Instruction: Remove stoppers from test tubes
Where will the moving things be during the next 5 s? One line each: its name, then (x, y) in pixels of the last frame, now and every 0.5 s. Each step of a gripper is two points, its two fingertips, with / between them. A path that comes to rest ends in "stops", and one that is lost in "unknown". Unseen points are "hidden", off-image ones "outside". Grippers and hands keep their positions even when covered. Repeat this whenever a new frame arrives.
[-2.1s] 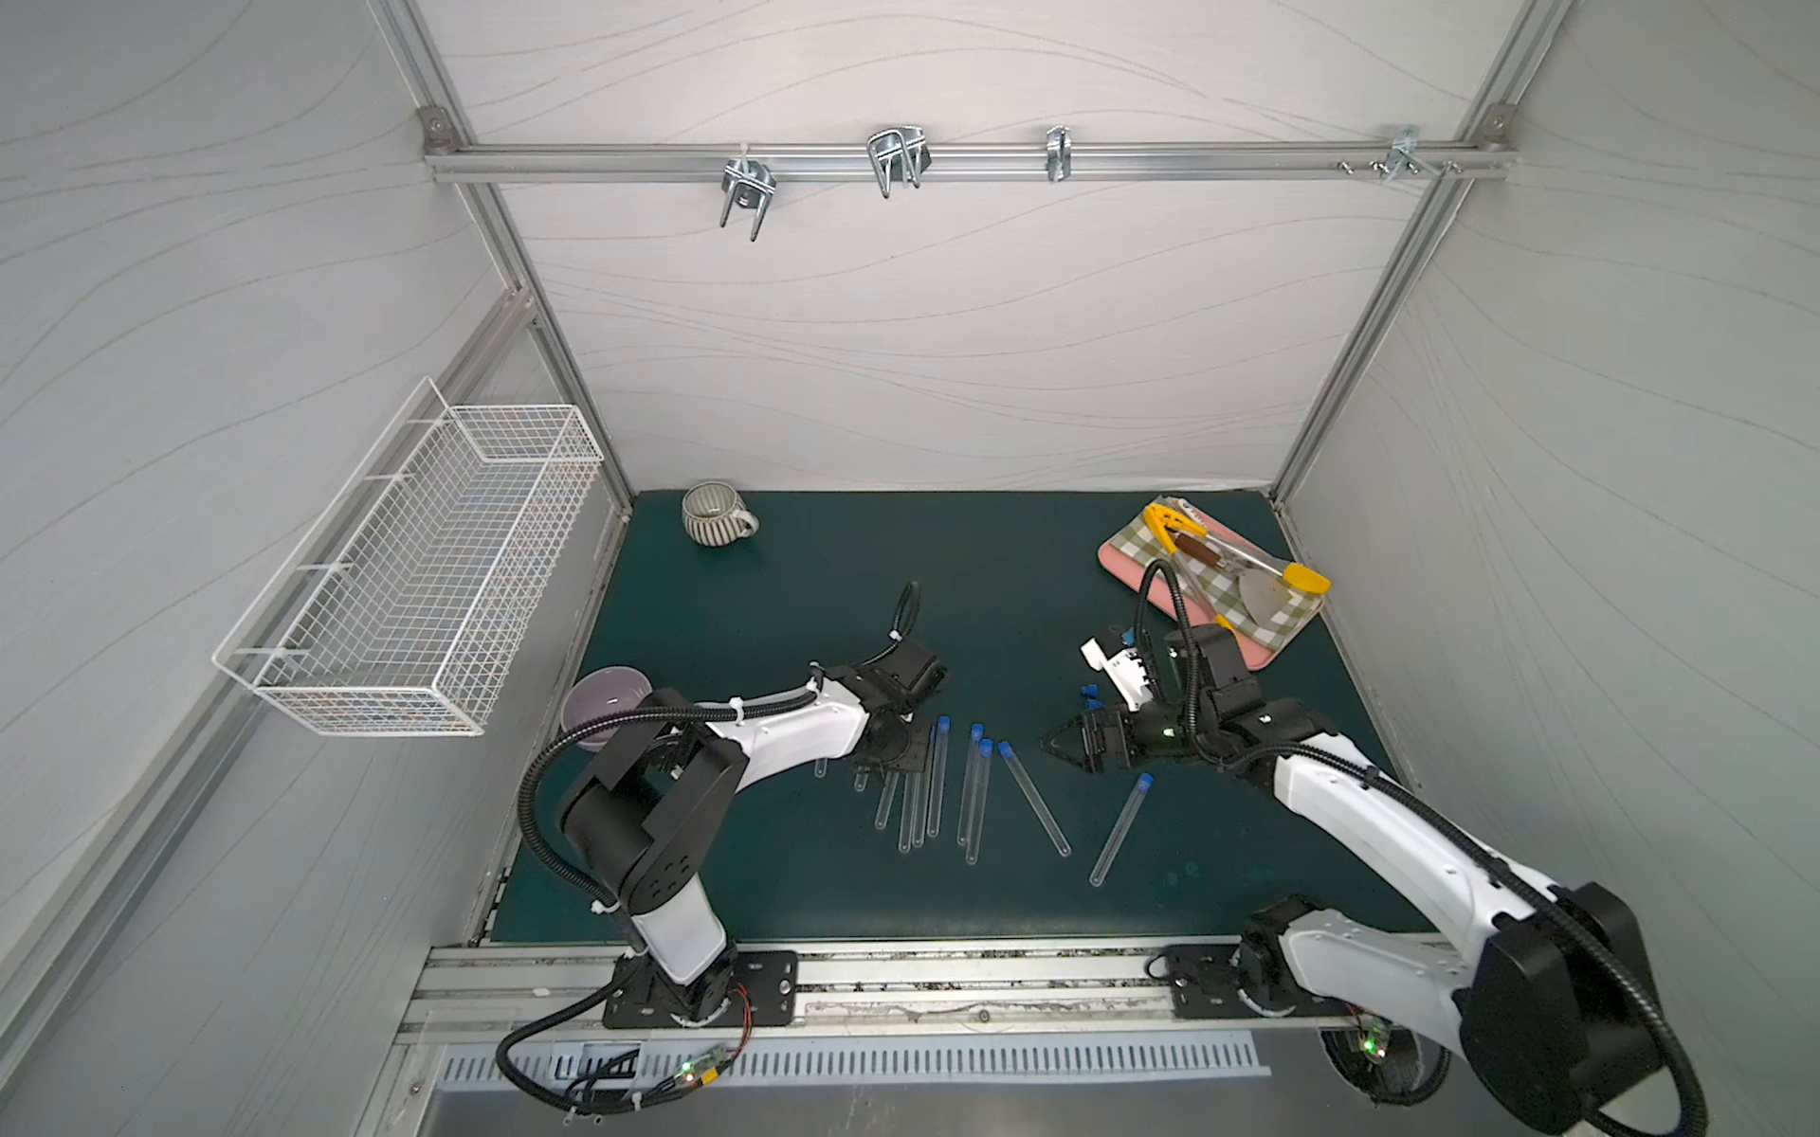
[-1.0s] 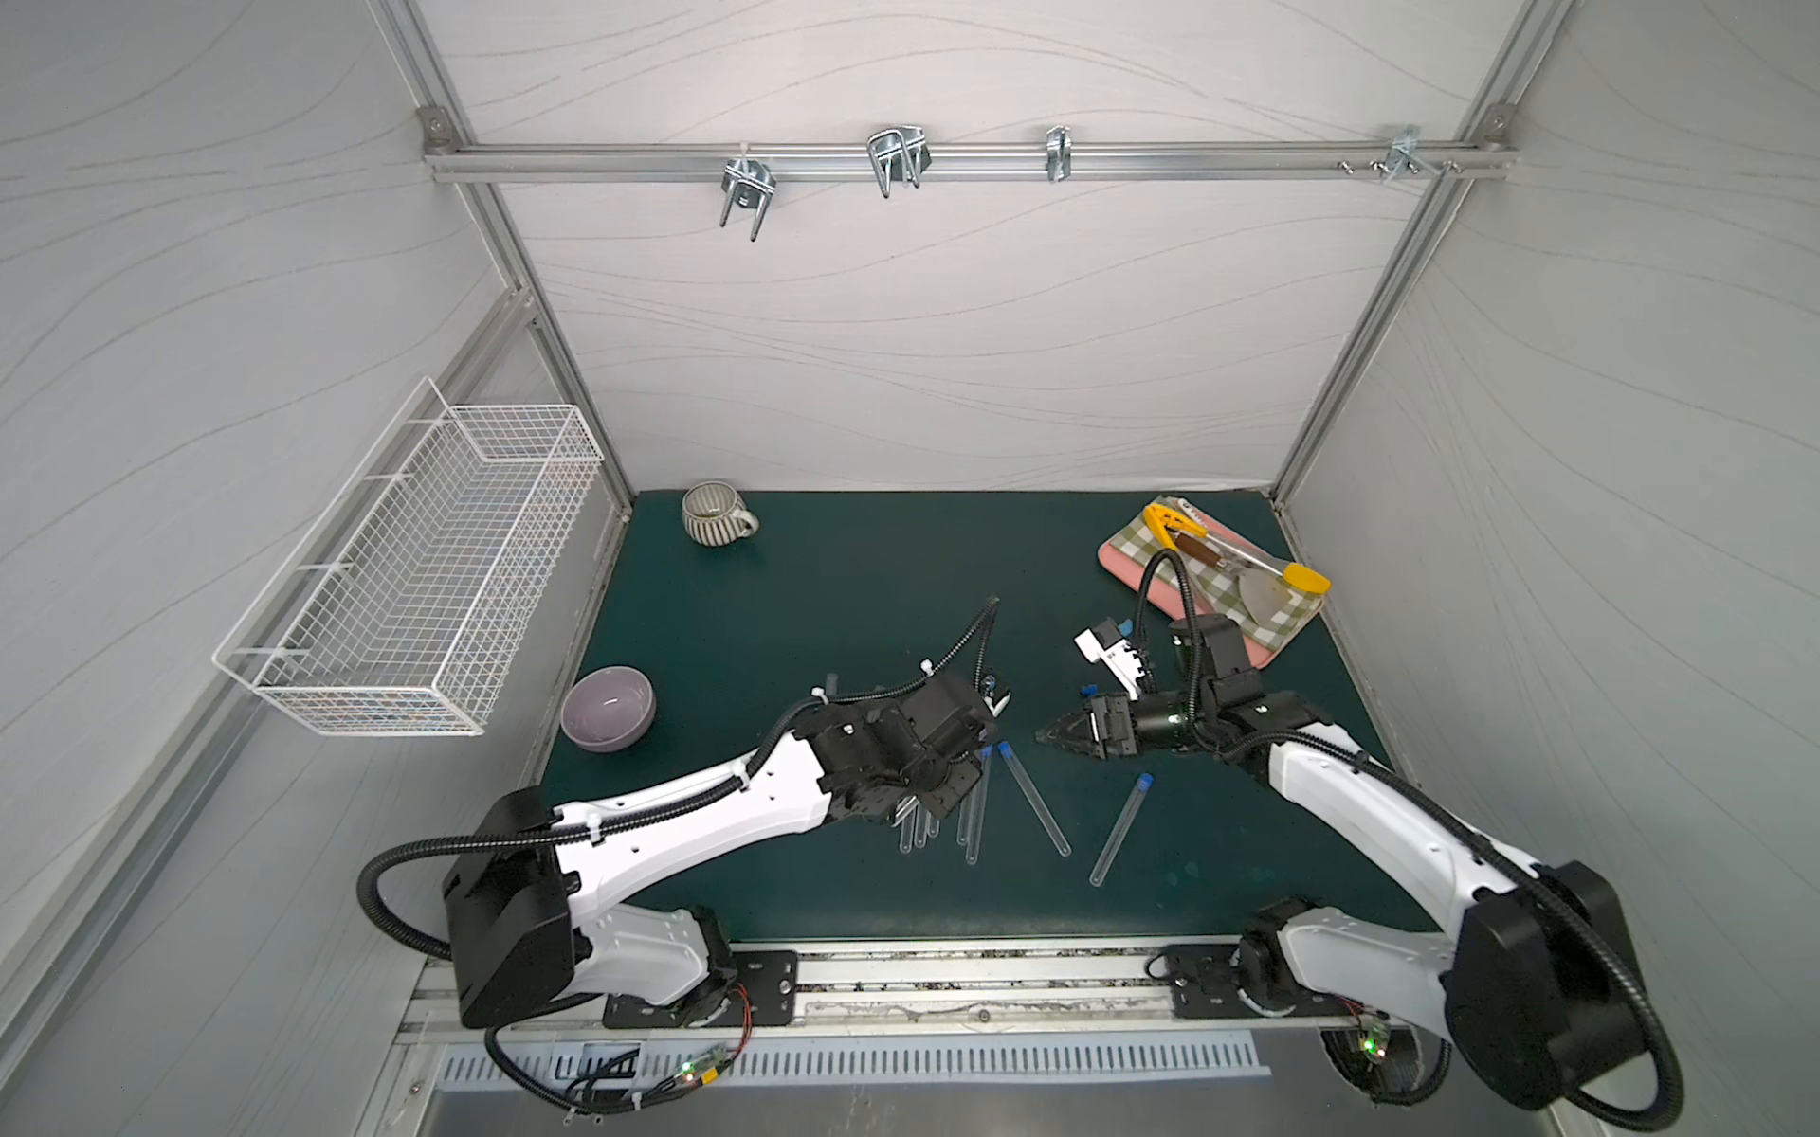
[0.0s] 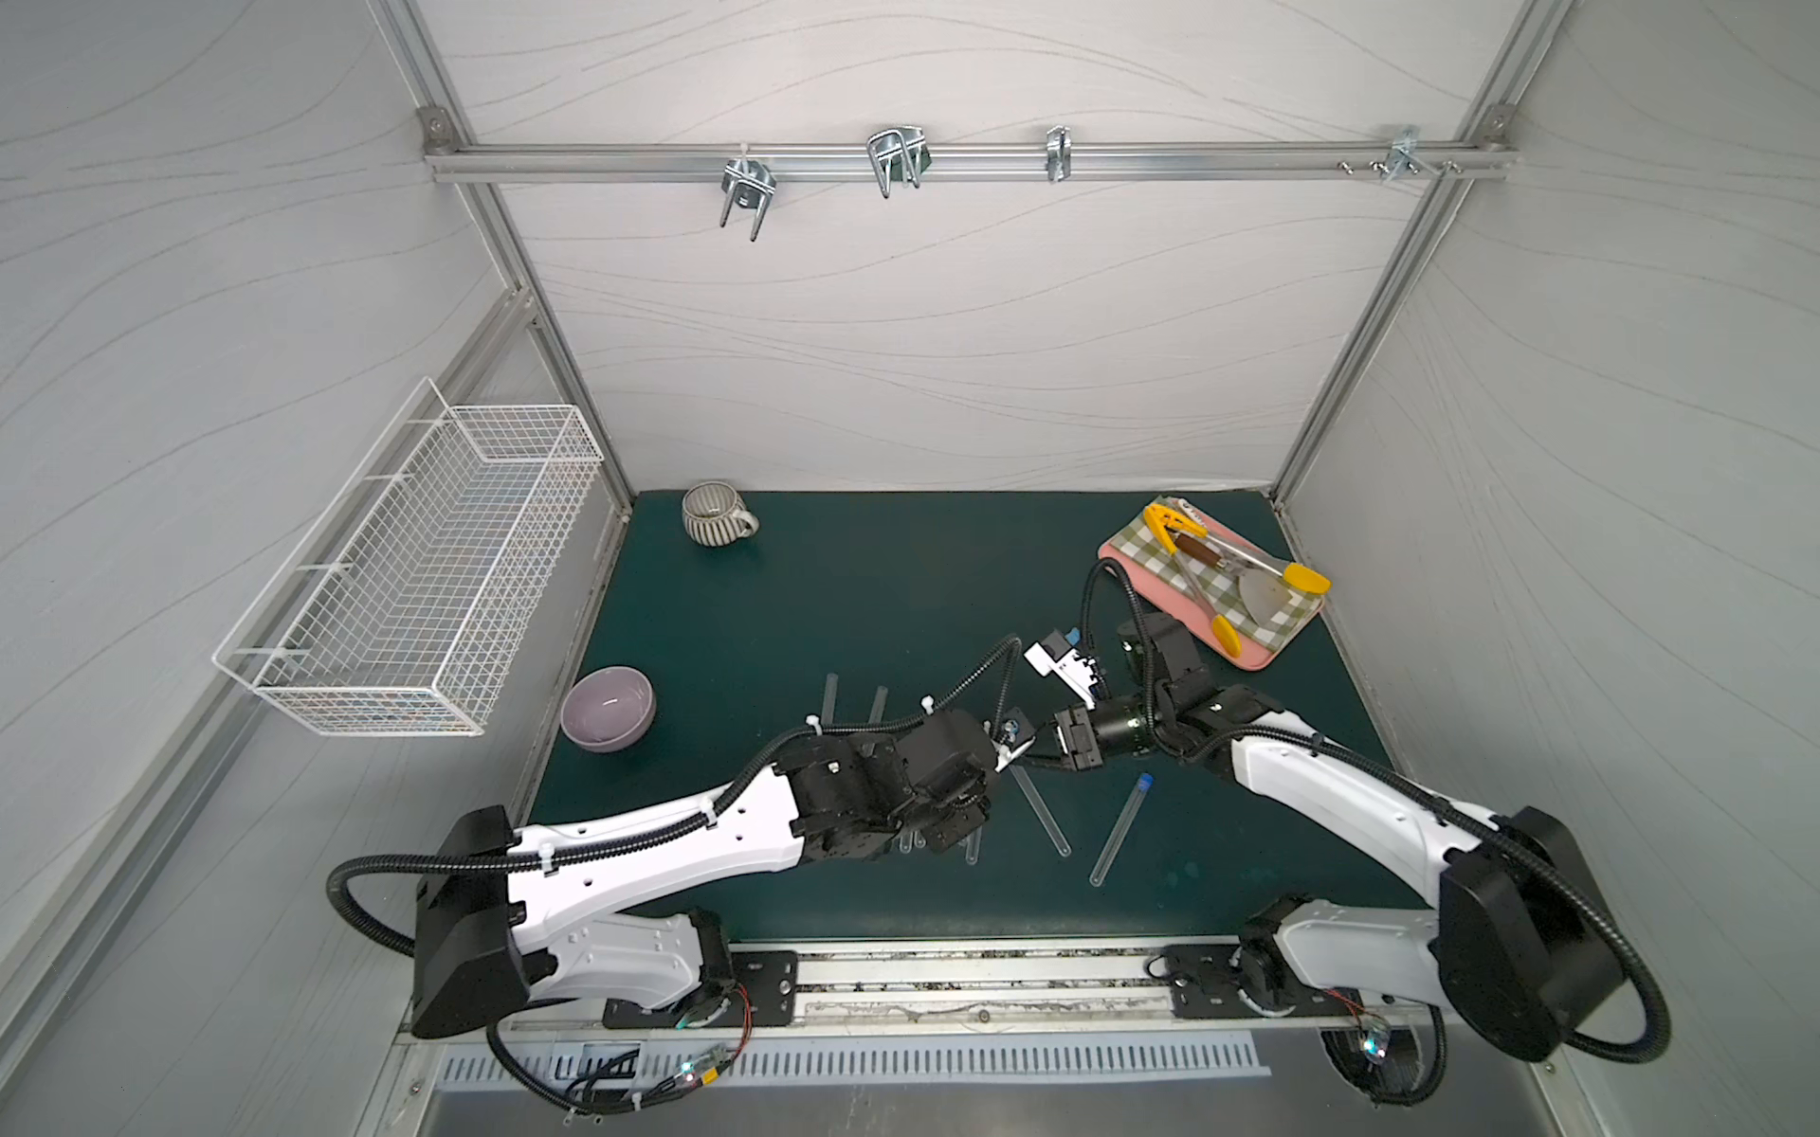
clear test tube: (970, 779) (970, 779) (970, 779) (970, 779) (975, 776) (979, 776) (947, 759) (919, 743) (910, 736) stops
blue stopper: (1027, 728) (1027, 728) (1027, 728) (1027, 728) (1035, 722) (1041, 716) (1081, 696) (1114, 690) (1126, 699) (1119, 698) (1109, 696)
left gripper: (1007, 728)/(1021, 745) (1007, 728)/(1021, 745) (1007, 728)/(1021, 745) (1007, 728)/(1021, 745) (1010, 725)/(1024, 742) (1012, 727)/(1026, 742) (975, 695)/(992, 708) (938, 682)/(957, 691) (919, 696)/(936, 702) (915, 704)/(932, 710) (905, 708)/(922, 713)
right gripper: (1018, 722)/(1024, 753) (1018, 722)/(1024, 750) (1021, 722)/(1027, 742) (1021, 722)/(1027, 737) (1029, 717)/(1035, 731) (1035, 710)/(1041, 725) (1076, 692)/(1079, 705) (1109, 686)/(1112, 698) (1123, 694)/(1126, 705) (1119, 691)/(1122, 707) (1110, 682)/(1114, 703)

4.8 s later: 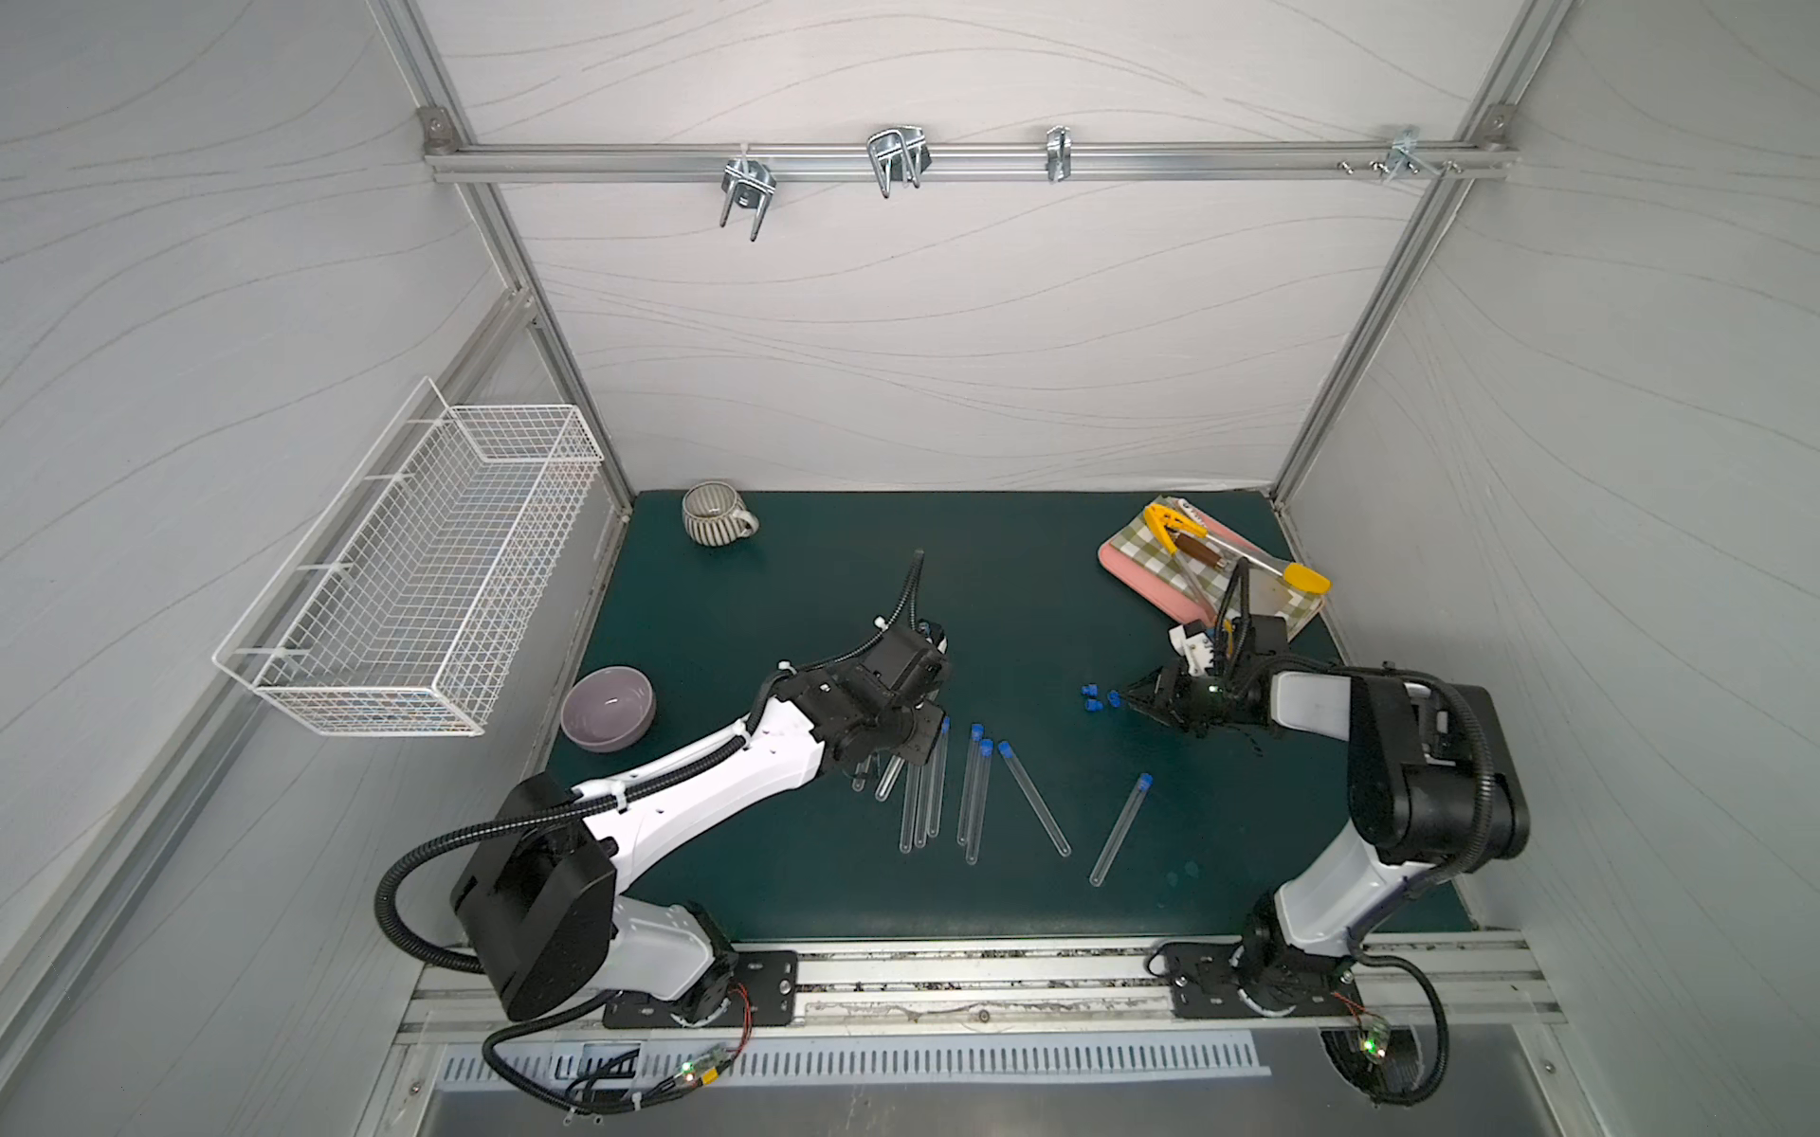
clear test tube: (907, 736) (895, 724) (907, 694) (899, 708) (893, 725) stops
left gripper: (913, 708)/(930, 713) (894, 708)/(911, 713) (899, 688)/(916, 691) (893, 702)/(910, 705) (884, 716)/(913, 719) (888, 731)/(916, 735) (892, 749)/(920, 755) (898, 770)/(926, 774) stops
right gripper: (1118, 688)/(1120, 711) (1099, 674)/(1104, 692) (1075, 679)/(1083, 702) (1078, 691)/(1086, 711) (1075, 685)/(1083, 705) (1075, 701)/(1083, 719) (1070, 719)/(1079, 736) (1054, 736)/(1062, 751) stops

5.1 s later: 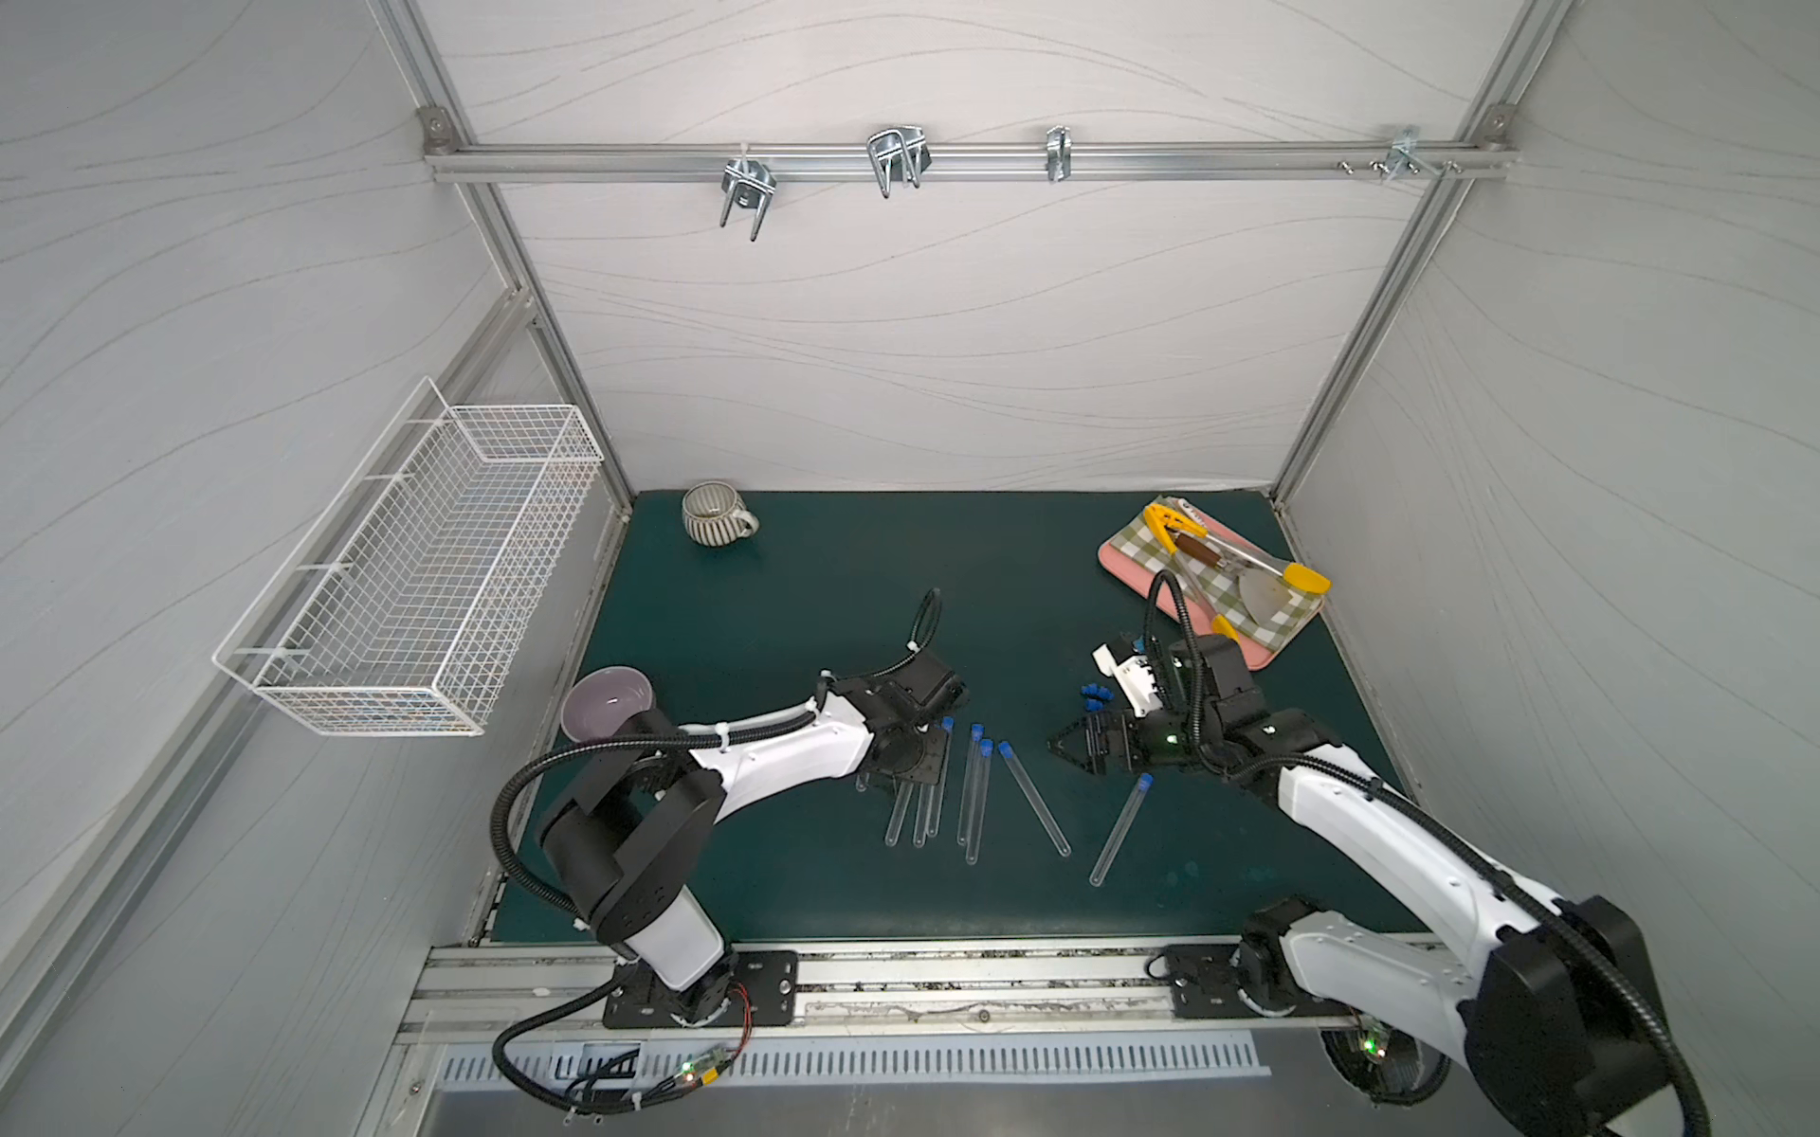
clear test tube: (907, 790) (910, 766) (947, 782) (959, 784) (964, 785) (964, 785) (964, 785) (966, 785) (971, 783) stops
blue stopper: hidden (941, 705) (1001, 719) (1017, 727) hidden hidden hidden hidden hidden hidden (1049, 713)
left gripper: (904, 770)/(921, 776) (920, 720)/(937, 725) (978, 719)/(995, 733) (990, 727)/(1005, 743) (995, 731)/(1010, 748) (995, 731)/(1010, 748) (995, 731)/(1010, 748) (997, 729)/(1011, 746) (1004, 725)/(1020, 742) stops
right gripper: (1049, 739)/(1058, 753) (1039, 734)/(1047, 748) (1018, 736)/(1024, 750) (1014, 728)/(1018, 754) (1012, 725)/(1015, 756) (1012, 725)/(1015, 758) (1012, 725)/(1015, 757) (1016, 723)/(1019, 753) (1029, 720)/(1030, 747) (1043, 717)/(1045, 741) (1044, 708)/(1046, 722)

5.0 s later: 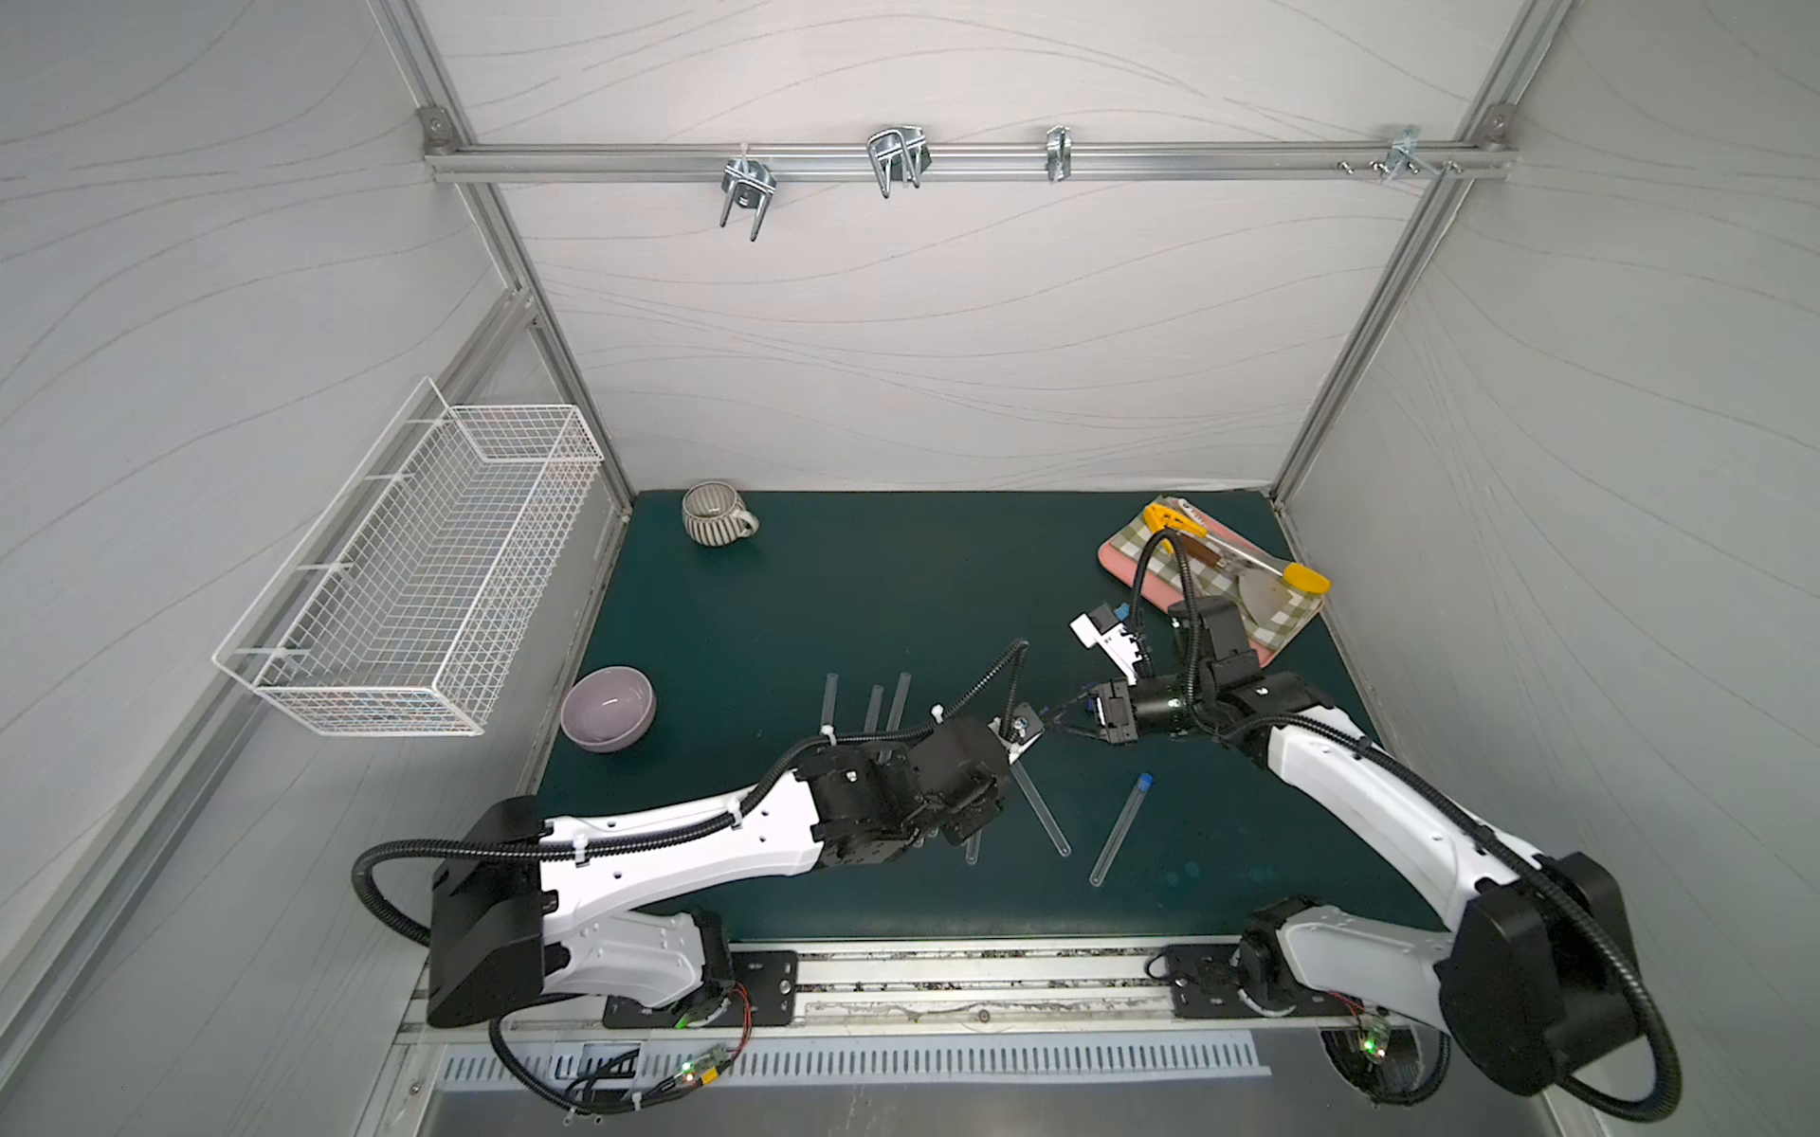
clear test tube: (984, 776) (970, 778) (935, 754) (927, 748) (920, 750) (911, 753) (906, 752) (912, 730) stops
blue stopper: (1049, 713) (1080, 692) (1107, 699) (1116, 704) hidden hidden hidden hidden hidden hidden (1115, 702)
left gripper: (1018, 722)/(1032, 739) (999, 724)/(1013, 739) (957, 686)/(973, 696) (945, 674)/(962, 683) (932, 693)/(949, 701) (917, 717)/(934, 724) (905, 733)/(922, 738) (908, 717)/(925, 721) (907, 710)/(928, 714) (900, 715)/(929, 720) (897, 738)/(926, 743)
right gripper: (1044, 708)/(1046, 722) (1075, 686)/(1077, 698) (1103, 696)/(1106, 707) (1114, 699)/(1119, 713) (1095, 703)/(1102, 718) (1071, 707)/(1079, 723) (1052, 712)/(1061, 729) (1054, 718)/(1063, 735) (1058, 717)/(1067, 735) stops

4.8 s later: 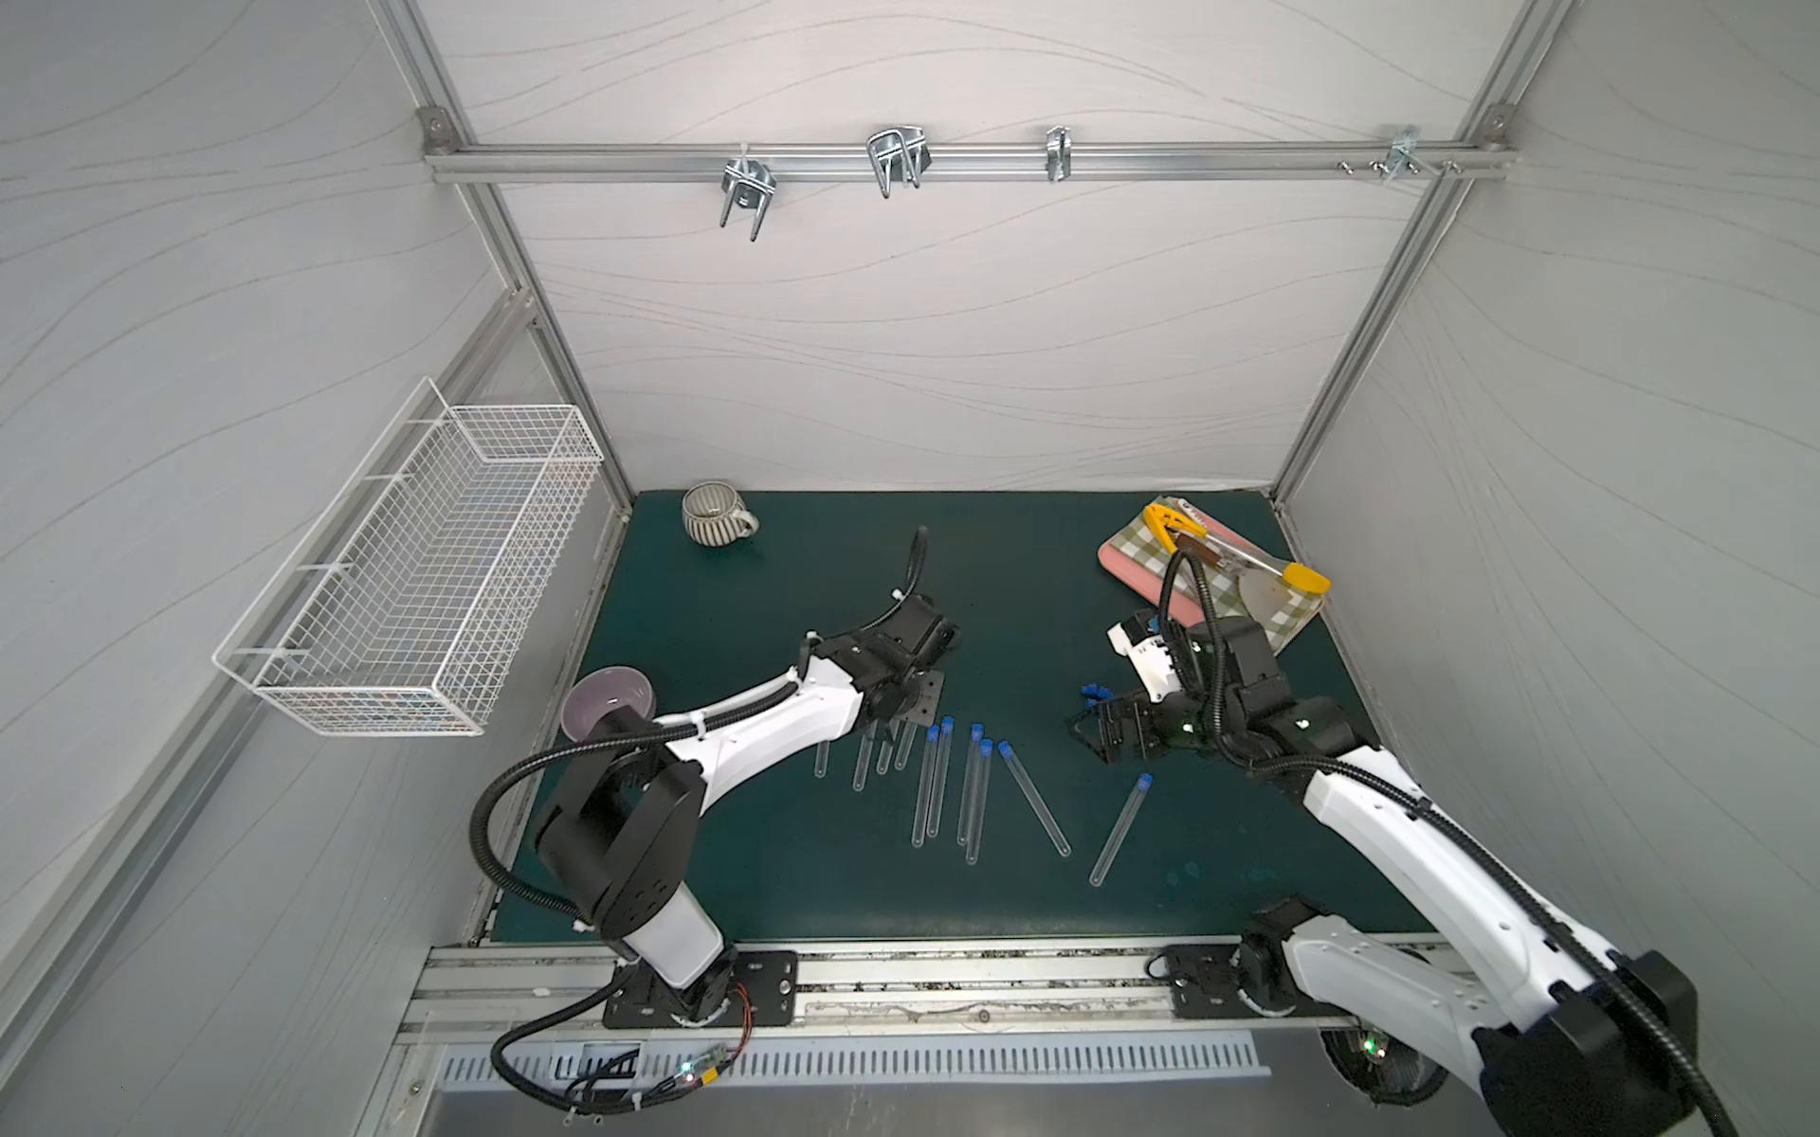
clear test tube: (924, 790) (924, 790) (922, 790) (920, 790) (921, 790) (920, 790) (919, 790) (921, 785) (936, 759) (967, 793) (973, 796)
blue stopper: (933, 731) (933, 731) (933, 731) hidden hidden hidden hidden hidden (978, 702) (1024, 750) (1029, 750)
left gripper: (899, 716)/(927, 722) (899, 762)/(927, 767) (907, 778)/(936, 781) (909, 787)/(936, 790) (911, 797)/(932, 801) (905, 810)/(925, 815) (902, 812)/(921, 818) (912, 794)/(929, 800) (950, 711)/(967, 722) (995, 753)/(1007, 767) (1001, 756)/(1012, 770)
right gripper: (1066, 719)/(1075, 736) (1065, 736)/(1073, 750) (1061, 733)/(1069, 750) (1061, 733)/(1069, 750) (1061, 733)/(1069, 750) (1061, 733)/(1069, 750) (1061, 733)/(1069, 750) (1058, 733)/(1066, 750) (1044, 733)/(1052, 748) (1027, 736)/(1032, 753) (1024, 736)/(1029, 753)

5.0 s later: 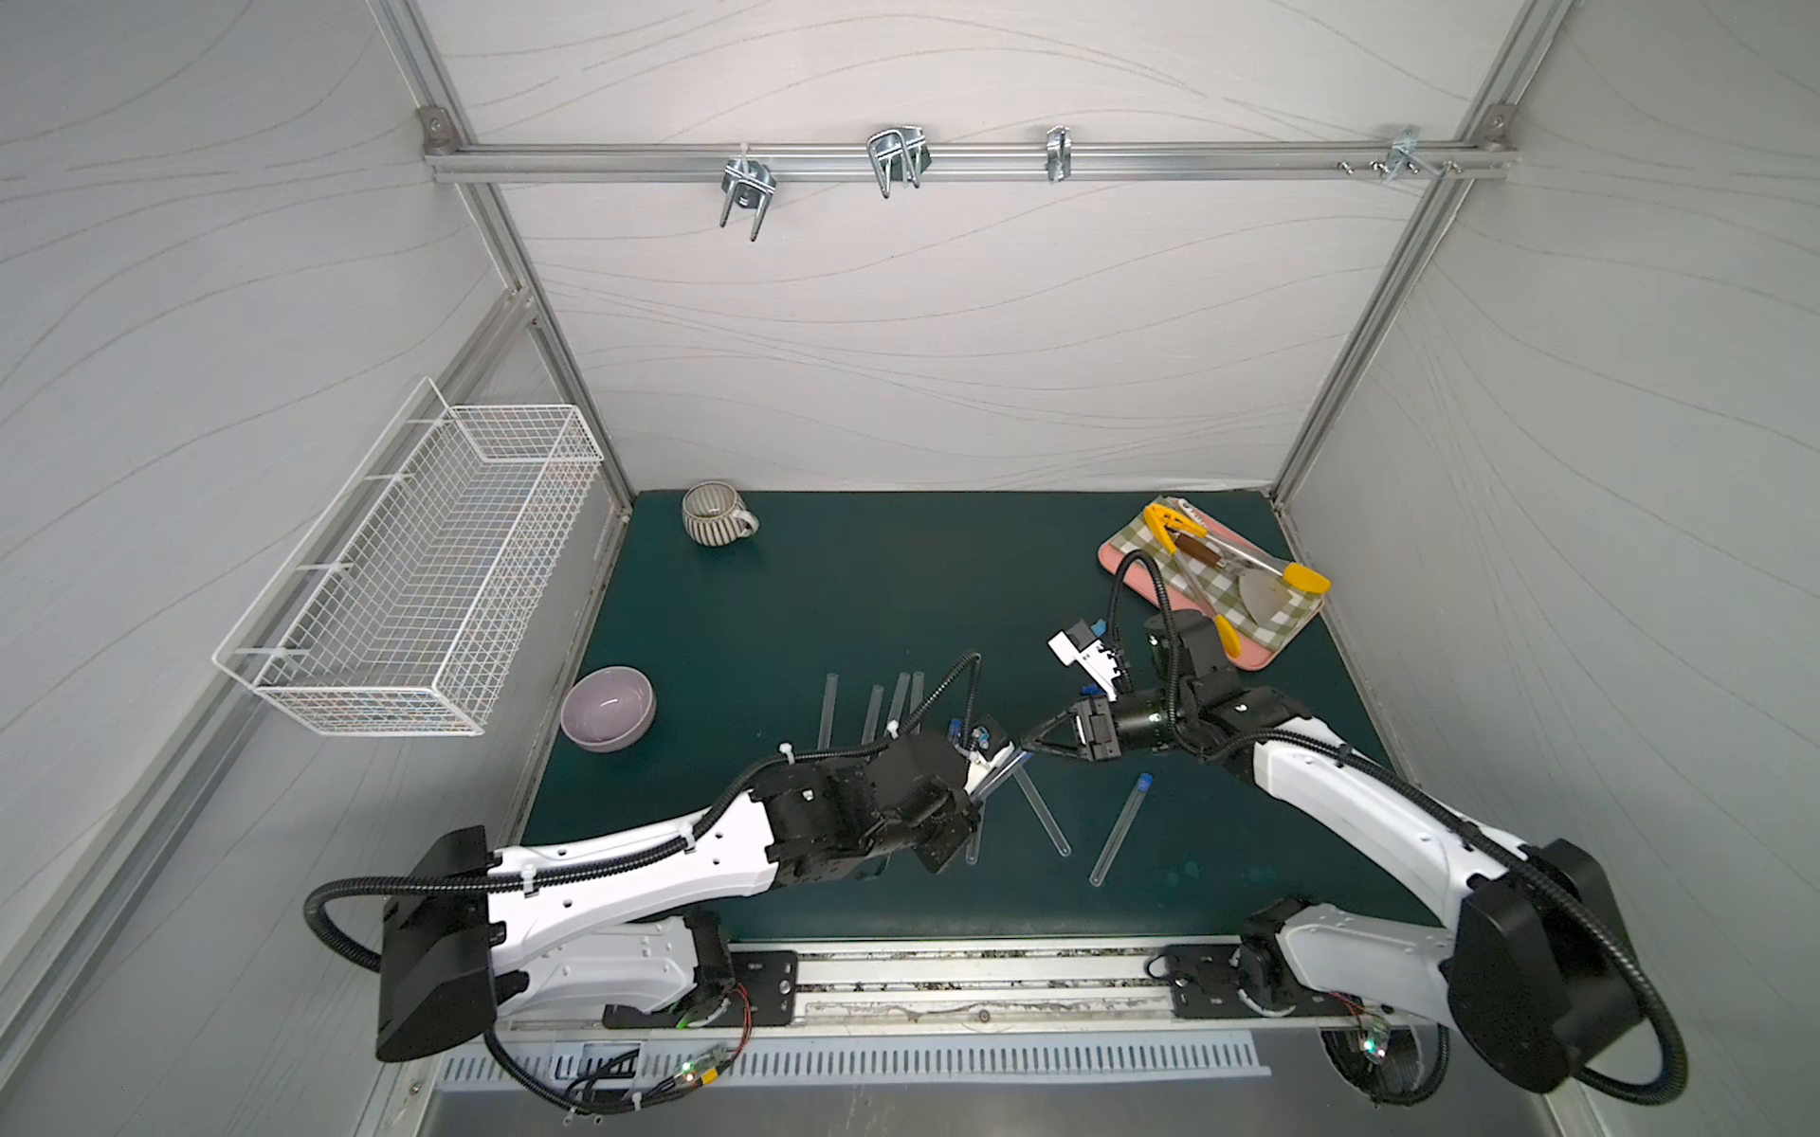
clear test tube: (973, 796) (973, 793) (974, 791) (975, 787) (981, 785) (978, 784) (969, 787) (960, 790) (934, 766) (913, 747) (908, 745)
blue stopper: (1029, 750) (1029, 745) (1032, 742) (1035, 739) (1041, 731) (1049, 720) (1058, 708) (1067, 696) (1111, 692) (1140, 696) (1131, 708)
left gripper: (1001, 756)/(1012, 770) (998, 753)/(1010, 767) (1001, 749)/(1012, 764) (1004, 745)/(1015, 759) (1010, 742)/(1021, 756) (1007, 739)/(1019, 753) (998, 739)/(1011, 753) (989, 739)/(1003, 753) (956, 715)/(972, 726) (930, 696)/(947, 704) (924, 693)/(941, 702)
right gripper: (1024, 736)/(1029, 753) (1024, 736)/(1029, 750) (1026, 734)/(1032, 748) (1029, 731)/(1035, 745) (1035, 722)/(1041, 736) (1043, 715)/(1048, 726) (1053, 703)/(1057, 714) (1062, 690)/(1065, 702) (1106, 686)/(1109, 698) (1136, 686)/(1139, 699) (1131, 688)/(1136, 704)

